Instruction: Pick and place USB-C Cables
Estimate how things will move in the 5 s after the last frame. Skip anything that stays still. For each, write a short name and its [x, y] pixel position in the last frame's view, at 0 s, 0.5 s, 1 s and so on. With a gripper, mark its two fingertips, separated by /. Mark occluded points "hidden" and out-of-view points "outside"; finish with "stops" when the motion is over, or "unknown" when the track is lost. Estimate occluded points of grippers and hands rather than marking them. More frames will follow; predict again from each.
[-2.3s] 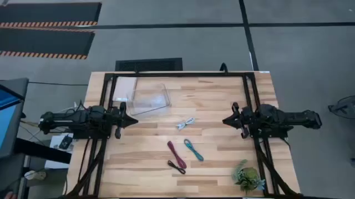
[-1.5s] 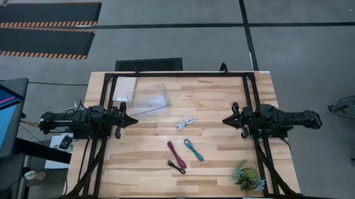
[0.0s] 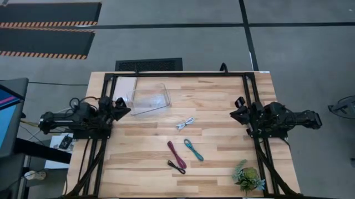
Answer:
robot's left gripper: [130, 109]/[130, 109] [127, 106]/[127, 107] [128, 102]/[128, 102] [127, 99]/[126, 102] [156, 119]/[155, 124] [169, 135]/[168, 142] [172, 139]/[171, 145] [176, 143]/[172, 152] [176, 144]/[171, 152] stops
robot's right gripper: [231, 115]/[230, 112] [233, 114]/[231, 112] [233, 114]/[232, 111] [237, 108]/[236, 106] [227, 109]/[227, 107] [217, 131]/[217, 129] [217, 143]/[216, 141] [217, 151]/[216, 142] stops

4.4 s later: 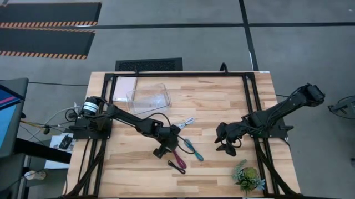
maroon coiled cable: [177, 155] [179, 153] [181, 151] [184, 150] [184, 139] [168, 119] [157, 101] [151, 94] [151, 95] [153, 99] [151, 100]
robot's left gripper: [177, 144]/[172, 151] [177, 146]/[172, 153] [174, 148]/[174, 149] [178, 147]/[178, 147] [177, 136]/[177, 136] [162, 117]/[162, 117] [151, 104]/[151, 104] [144, 96]/[144, 96] [145, 100]/[145, 100] [148, 102]/[149, 102] [145, 104]/[145, 104]

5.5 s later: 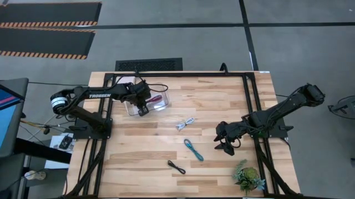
white coiled cable: [185, 123] [185, 123] [185, 123] [185, 123] [185, 123] [185, 123] [185, 123] [185, 121] [186, 116] [180, 110] [167, 101]
robot's left gripper: [144, 104]/[144, 105] [144, 100]/[146, 104] [155, 93]/[157, 98] [177, 112]/[178, 117] [187, 118]/[188, 123] [185, 119]/[187, 124] [185, 123]/[186, 126] [185, 124]/[185, 124] [186, 121]/[187, 121] [182, 110]/[182, 111] [160, 94]/[160, 95]

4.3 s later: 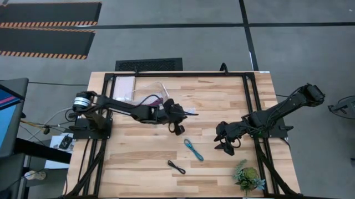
white coiled cable: [186, 113] [172, 104] [159, 95] [148, 88] [145, 90] [144, 91] [146, 95] [148, 99] hidden hidden hidden
robot's left gripper: [186, 116]/[186, 116] [169, 100]/[169, 100] [151, 92]/[151, 93] [147, 92]/[147, 92] [146, 95]/[146, 96] [144, 93]/[144, 94] [147, 97]/[147, 98] [147, 101]/[147, 102] [147, 102]/[147, 103] [146, 106]/[146, 107] [146, 107]/[146, 109]

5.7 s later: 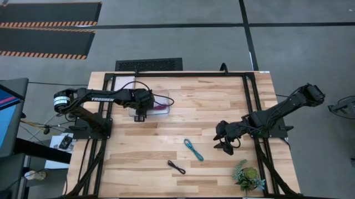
black coiled cable: [176, 167] [176, 167] [176, 167] [176, 167] [176, 167] [176, 167] [176, 166] [176, 162] [175, 159] [168, 138] [153, 101]
robot's left gripper: [146, 105]/[145, 110] [147, 98]/[146, 104] [160, 112]/[159, 119] [166, 158]/[163, 166] [175, 172]/[172, 179] [176, 161]/[173, 167] [174, 161]/[172, 167] [173, 163]/[171, 168] [172, 164]/[172, 165] [165, 141]/[165, 142] [145, 99]/[145, 100]

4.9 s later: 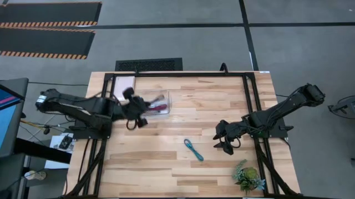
black coiled cable: [155, 101] [146, 101] [138, 104] [141, 107] [144, 110] hidden hidden hidden [145, 113] stops
robot's left gripper: [149, 104]/[150, 104] [141, 103]/[141, 104] [142, 109]/[142, 109] [142, 111]/[142, 112] [141, 112]/[141, 114] [143, 104]/[144, 108] [171, 107]/[170, 112] [189, 132]/[186, 138] [193, 140]/[188, 148] [193, 142]/[188, 149] [188, 145]/[187, 148]

